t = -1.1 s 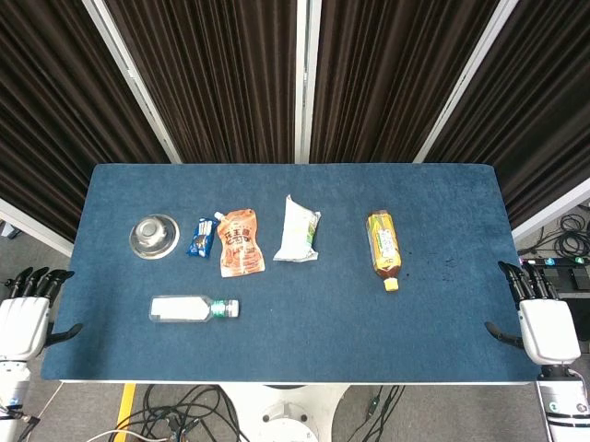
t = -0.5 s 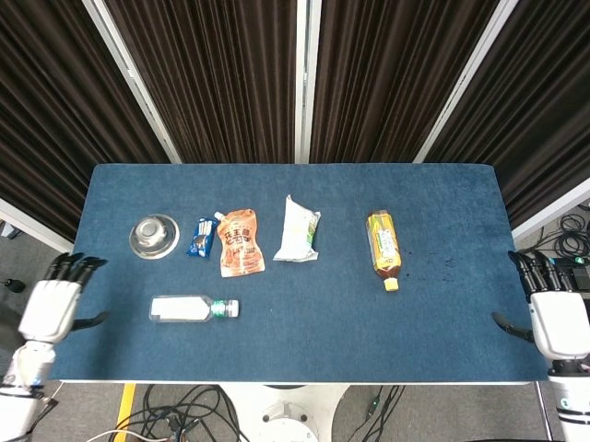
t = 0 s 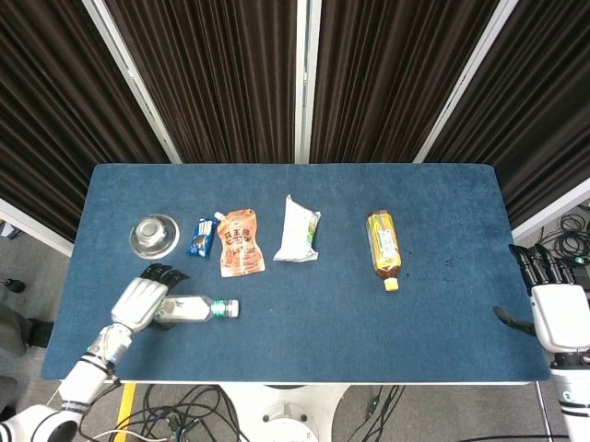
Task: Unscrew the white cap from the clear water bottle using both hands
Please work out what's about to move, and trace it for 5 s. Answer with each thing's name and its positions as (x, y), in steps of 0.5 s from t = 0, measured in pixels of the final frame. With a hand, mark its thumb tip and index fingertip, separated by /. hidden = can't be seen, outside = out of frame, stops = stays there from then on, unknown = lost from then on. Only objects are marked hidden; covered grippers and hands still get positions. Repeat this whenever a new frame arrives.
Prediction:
clear water bottle: (190, 308) (191, 309) (205, 301) (249, 292) (284, 291) (283, 285) stops
white bottle cap: (233, 308) (234, 308) (246, 295) (287, 284) (323, 290) (323, 282) (323, 281) stops
left robot hand: (172, 325)/(189, 277) (186, 330)/(196, 289) (205, 318)/(207, 284) (251, 310)/(252, 273) (284, 310)/(288, 271) (284, 304)/(287, 265) stops
right robot hand: (494, 308)/(510, 245) (494, 312)/(509, 249) (464, 312)/(468, 249) (394, 310)/(378, 251) (349, 311)/(322, 261) (344, 315)/(317, 268) (342, 315)/(316, 268) (344, 311)/(318, 265) stops

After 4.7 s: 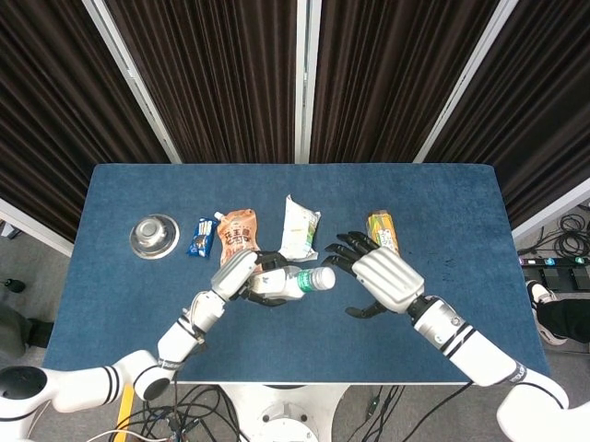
clear water bottle: (284, 283) (285, 283) (285, 284) (286, 285) (286, 285) (284, 283) (284, 282) (256, 272) (211, 268) (199, 273) (204, 279)
white bottle cap: (324, 278) (326, 277) (327, 278) (328, 279) (328, 279) (327, 276) (326, 274) (339, 271) (358, 280) (357, 289) (344, 295)
left robot hand: (286, 301)/(288, 263) (286, 301)/(288, 263) (287, 302)/(289, 264) (288, 303)/(290, 265) (289, 304)/(290, 265) (287, 303)/(288, 264) (285, 302)/(287, 263) (261, 290)/(257, 257) (220, 284)/(210, 254) (206, 288)/(194, 259) (207, 295)/(199, 265)
right robot hand: (347, 309)/(322, 264) (343, 308)/(319, 264) (337, 299)/(319, 264) (333, 293)/(320, 265) (333, 293)/(320, 266) (332, 290)/(320, 265) (331, 287)/(319, 263) (342, 285)/(332, 260) (361, 292)/(352, 268) (363, 301)/(352, 278) (360, 301)/(347, 271)

